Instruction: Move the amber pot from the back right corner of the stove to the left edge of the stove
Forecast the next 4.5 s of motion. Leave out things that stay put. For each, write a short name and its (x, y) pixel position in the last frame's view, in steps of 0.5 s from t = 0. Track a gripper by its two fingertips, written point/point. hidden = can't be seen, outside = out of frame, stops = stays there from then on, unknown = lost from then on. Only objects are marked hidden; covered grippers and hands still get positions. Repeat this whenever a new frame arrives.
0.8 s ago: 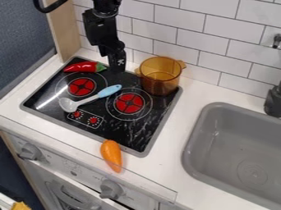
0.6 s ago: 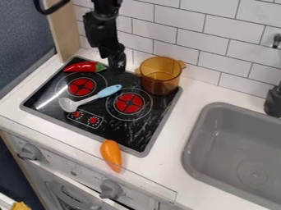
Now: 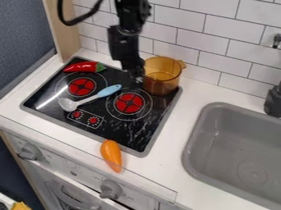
amber pot: (160, 75) (160, 75) (160, 75) (160, 74) (159, 73) (121, 73) (84, 74) (61, 78) (48, 85) (38, 91)
black robot gripper: (138, 85)/(131, 76) (154, 89)/(149, 79) (163, 94)/(161, 84) (163, 92)/(161, 87) (162, 91)/(161, 88) (127, 90)/(126, 87) (93, 90)/(91, 87) (73, 94)/(70, 91) (61, 101)/(58, 98) (52, 107)/(49, 103)

